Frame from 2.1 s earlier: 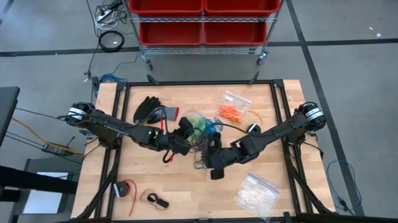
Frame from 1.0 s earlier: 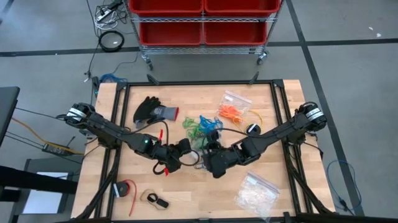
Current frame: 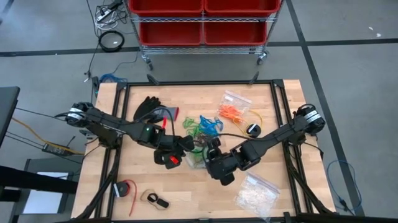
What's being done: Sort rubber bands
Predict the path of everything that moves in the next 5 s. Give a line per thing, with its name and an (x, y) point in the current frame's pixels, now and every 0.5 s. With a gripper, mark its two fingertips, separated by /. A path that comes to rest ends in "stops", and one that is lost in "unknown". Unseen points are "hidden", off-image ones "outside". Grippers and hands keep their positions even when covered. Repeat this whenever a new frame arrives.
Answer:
clear zip bag with green bands: (197, 156) (196, 155) (197, 151) (198, 150) (200, 151) (202, 149) (216, 149) (220, 155) (217, 159) stops
robot's left gripper: (184, 156)/(184, 156) (184, 156)/(184, 156) (183, 156)/(183, 156) (184, 155)/(184, 155) (197, 151)/(194, 155) (186, 137)/(181, 149) (181, 134)/(180, 144) (179, 139)/(178, 148) (181, 135)/(180, 145) (181, 139)/(180, 147) (181, 145)/(181, 145)
robot's right gripper: (209, 165)/(207, 160) (203, 168)/(201, 163) (208, 161)/(206, 157) (209, 153)/(209, 153) (206, 153)/(206, 153) (212, 151)/(212, 151) (231, 145)/(231, 145) (223, 160)/(223, 160) (218, 165)/(218, 165) (216, 168)/(216, 168) (215, 167)/(215, 167)

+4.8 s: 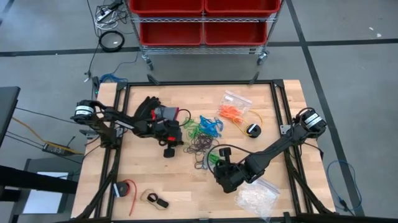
green rubber band: (183, 144) (187, 144) (200, 147) (211, 157) stops
green rubber band: (188, 122) (188, 122) hidden hidden hidden hidden (188, 122) (189, 122) (190, 123) (193, 128) (201, 140)
robot's left gripper: (182, 144)/(182, 145) (186, 145)/(186, 145) (199, 148)/(199, 148) (211, 157)/(211, 157) (211, 157)/(209, 160) (201, 131)/(201, 140) (187, 116)/(188, 123) (185, 119)/(187, 125) (187, 120)/(187, 120) (195, 127)/(195, 127) (205, 148)/(205, 148)

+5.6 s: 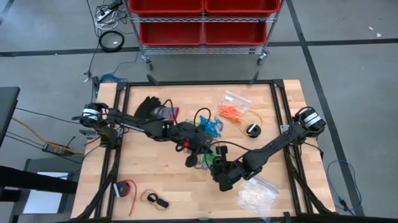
green rubber band: hidden hidden (188, 126) (188, 126) (188, 126) (191, 129) (198, 139) (205, 148) (209, 154) stops
robot's left gripper: (212, 153)/(212, 154) (210, 143)/(209, 150) (191, 118)/(191, 125) (185, 124)/(185, 129) (186, 126)/(186, 129) (185, 124)/(185, 124) (196, 138)/(196, 138) (201, 155)/(201, 155) (208, 149)/(208, 150) (208, 152)/(206, 160) (201, 142)/(201, 149)

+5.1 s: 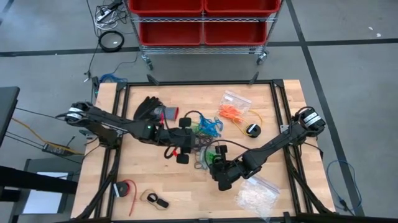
green rubber band: (192, 129) (192, 129) (192, 129) (192, 128) (191, 126) (191, 131) (197, 145) (206, 151) (209, 153) stops
robot's left gripper: (200, 138)/(199, 145) (189, 128)/(189, 135) (187, 122)/(188, 127) (192, 124)/(193, 128) (186, 125)/(186, 125) (187, 126)/(187, 126) (195, 146)/(195, 146) (202, 147)/(202, 147) (202, 154)/(202, 157) (196, 142)/(195, 151) (188, 136)/(188, 143)

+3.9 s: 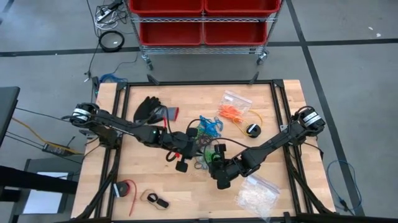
green rubber band: hidden hidden (193, 133) (193, 133) (193, 133) (193, 133) (193, 133) (193, 133) (188, 136) (186, 136) (185, 138)
robot's left gripper: (202, 154)/(202, 156) (199, 146)/(197, 154) (189, 136)/(188, 143) (187, 137)/(187, 143) (186, 137)/(187, 144) (186, 136)/(186, 142) (185, 136)/(186, 141) (189, 136)/(189, 137) (182, 139)/(182, 139) (180, 137)/(180, 137) (180, 136)/(180, 140)

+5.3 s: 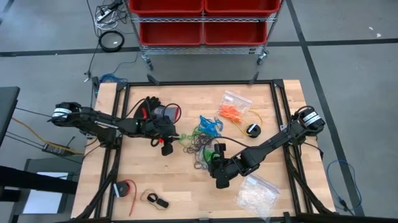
green rubber band: (184, 140) (183, 140) (183, 139) (187, 131) (195, 144) (203, 152) (206, 153) stops
robot's left gripper: (179, 136)/(180, 139) (178, 135)/(179, 137) (181, 133)/(181, 133) (183, 127)/(183, 128) (193, 143)/(193, 143) (205, 151)/(205, 151) (207, 150)/(207, 151) (203, 151)/(202, 158) (194, 136)/(194, 143) (186, 129)/(187, 136) (188, 128)/(189, 133)

